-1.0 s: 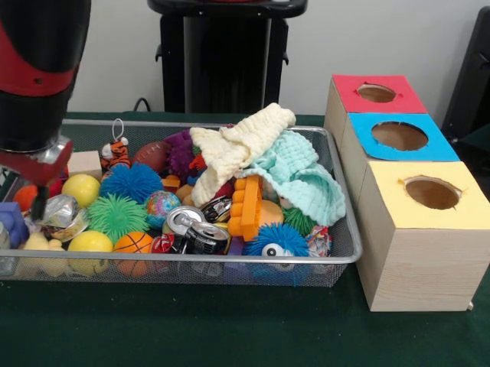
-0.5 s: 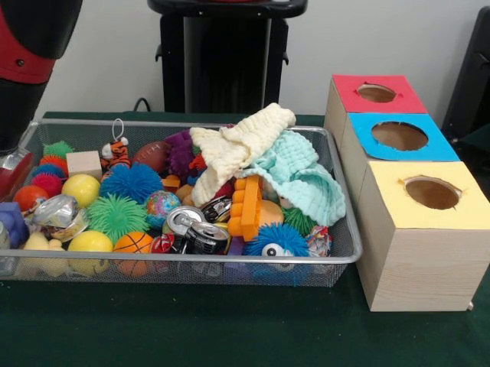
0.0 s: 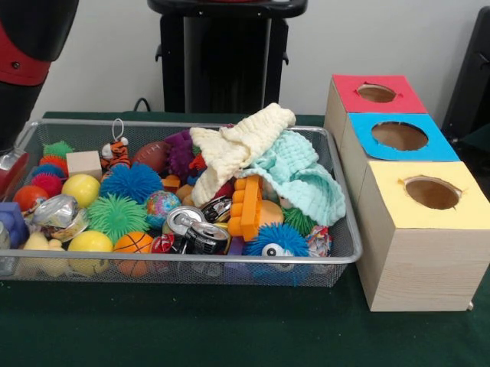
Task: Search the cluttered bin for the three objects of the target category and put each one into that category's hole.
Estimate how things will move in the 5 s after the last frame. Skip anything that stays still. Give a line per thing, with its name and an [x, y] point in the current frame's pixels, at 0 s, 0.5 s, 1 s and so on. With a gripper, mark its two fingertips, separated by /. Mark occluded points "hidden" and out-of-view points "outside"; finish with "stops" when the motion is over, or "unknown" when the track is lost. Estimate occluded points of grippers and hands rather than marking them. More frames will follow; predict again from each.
gripper: outside outside outside outside [26, 220]/outside [31, 227]/[2, 217] [29, 246]/[0, 237] [30, 246]/[2, 237] [30, 245]/[1, 236] [43, 228]/[16, 220] [52, 215]/[25, 206]

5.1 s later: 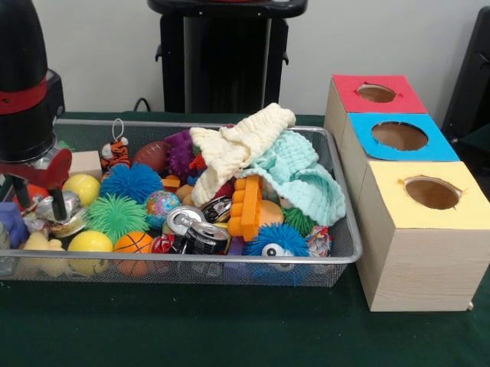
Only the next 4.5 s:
crushed silver can: [62, 213] [60, 219] [60, 219] [62, 217] [84, 209] [105, 187] [111, 186] [97, 190] [78, 196] [74, 197]
violet toy brick: [10, 224] [10, 224] [10, 224] [12, 222] [35, 214] [26, 225] [24, 228] stops
light green puffer ball: [117, 218] [117, 218] [117, 218] [118, 217] [130, 214] [147, 200] [155, 200] [146, 203] [126, 210] [120, 215]
blue puffer ball: [131, 185] [131, 185] [131, 185] [131, 185] [134, 183] [143, 175] [143, 176] [139, 181] [132, 184] [132, 185]
globe ball: [162, 209] [162, 209] [162, 209] [162, 209] [166, 207] [173, 204] [173, 203] [169, 204] stops
cream plush toy: [43, 252] [43, 252] [42, 252] [45, 252] [55, 248] [61, 246] [61, 245] [61, 245] [54, 244] [52, 243]
crumpled colorful wrapper: [37, 225] [37, 225] [37, 225] [40, 223] [58, 219] [75, 215] [76, 215] [73, 217] [63, 219] [60, 219]
gripper: [43, 218]/[16, 209] [3, 239]/outside [6, 241]/outside [29, 233]/[5, 226] [55, 224]/[34, 217] [95, 216]/[75, 210] [125, 213]/[103, 208] [107, 211]/[82, 205] [58, 216]/[31, 207] [47, 210]/[18, 200]

